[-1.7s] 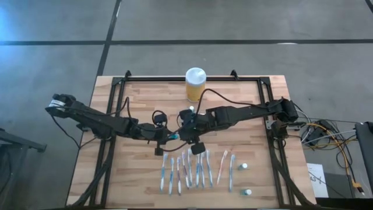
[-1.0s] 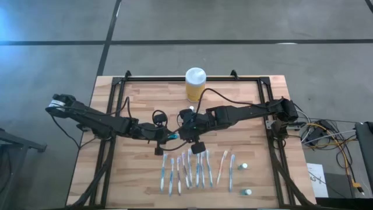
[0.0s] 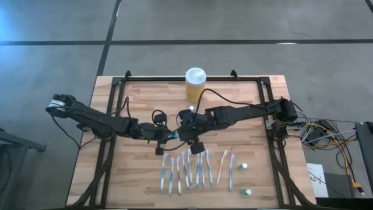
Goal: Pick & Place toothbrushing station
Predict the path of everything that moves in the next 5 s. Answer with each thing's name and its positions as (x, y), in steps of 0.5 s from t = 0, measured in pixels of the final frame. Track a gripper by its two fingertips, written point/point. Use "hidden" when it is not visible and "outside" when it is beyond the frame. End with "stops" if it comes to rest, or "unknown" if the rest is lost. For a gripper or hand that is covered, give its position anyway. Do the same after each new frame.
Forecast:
small teal bottle with white cap: (174, 136) (174, 135) (178, 130) (185, 121) (192, 112) hidden hidden hidden hidden (190, 116) (190, 116)
robot's left gripper: (177, 133)/(177, 136) (177, 133)/(177, 135) (175, 128)/(175, 139) (164, 133)/(164, 138) (160, 135)/(160, 137) stops
robot's right gripper: (180, 141)/(178, 134) (179, 138)/(178, 135) (184, 138)/(183, 135) (192, 121)/(191, 118) (193, 111)/(192, 108) (189, 112)/(189, 109) (188, 114)/(188, 111) (189, 115)/(189, 113) (189, 115)/(189, 111) (192, 116)/(192, 110) (192, 114)/(192, 107)

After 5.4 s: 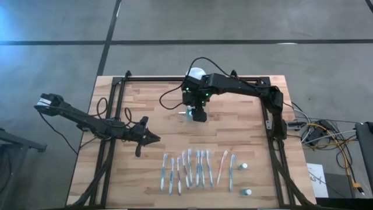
robot's left gripper: (160, 138)/(160, 140) (160, 138)/(160, 140) (159, 138)/(159, 140) (160, 136)/(159, 136) (160, 130)/(160, 131) (160, 126)/(160, 127) (160, 128)/(160, 128) (160, 133)/(160, 133) (161, 133)/(161, 134) (161, 125)/(161, 129) (161, 127)/(162, 133)
robot's right gripper: (192, 114)/(191, 107) (194, 110)/(192, 103) (208, 115)/(206, 108) (224, 116)/(224, 116) (225, 118)/(225, 118) (230, 117)/(230, 117) (229, 118)/(229, 118) (241, 118)/(241, 118) (247, 134)/(247, 134) (249, 150)/(249, 148) (254, 173)/(253, 162)

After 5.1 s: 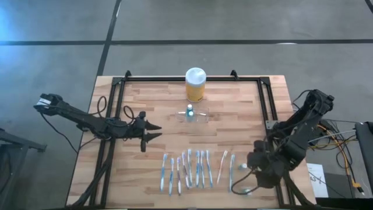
small teal bottle with white cap: (242, 167) (242, 167) hidden hidden hidden hidden (233, 160) (226, 143) (216, 124) (204, 111) hidden
robot's right gripper: (251, 174)/(250, 162) (245, 172)/(246, 161) (245, 171)/(245, 160) (244, 172)/(245, 162) (244, 170)/(244, 163) (242, 167)/(242, 164) (237, 163)/(237, 159) (230, 144)/(230, 140) (220, 126)/(220, 122) (205, 115)/(205, 111) (196, 103)/(196, 100)

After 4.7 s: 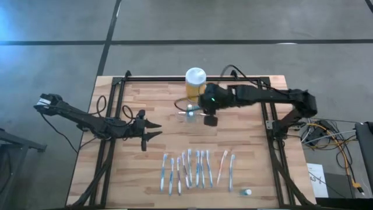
robot's right gripper: (199, 108)/(200, 105) (195, 104)/(195, 101) (193, 108)/(193, 105) (195, 109)/(194, 106) (195, 108)/(194, 105) (194, 110)/(194, 107) (194, 111)/(194, 108) (194, 112)/(193, 108) (195, 113)/(194, 108) (195, 110)/(195, 103) (213, 106)/(213, 99)

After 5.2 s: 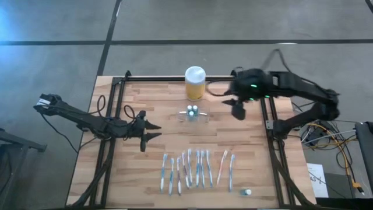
robot's right gripper: (223, 103)/(224, 97) (235, 120)/(235, 120) (234, 133)/(234, 133) (236, 156)/(236, 156) (241, 166)/(241, 161) (249, 174)/(247, 168) (255, 180)/(254, 174) (265, 187)/(263, 183) (256, 195)/(252, 187) (253, 196)/(249, 186) (252, 199)/(247, 189)

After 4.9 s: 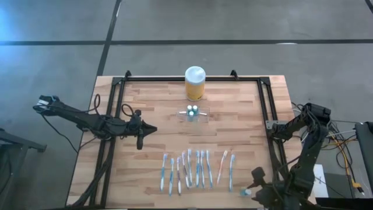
small teal bottle with white cap: (246, 192) (246, 192) (246, 192) (241, 184) (229, 163) (218, 145) (208, 130) (199, 115) (196, 113) stops
robot's right gripper: (252, 199)/(248, 189) (250, 199)/(246, 189) (249, 197)/(245, 189) (246, 195)/(244, 192) (239, 183)/(237, 179) (217, 133)/(217, 130) (202, 113)/(201, 110) (197, 110)/(196, 107) (197, 112)/(196, 109) stops

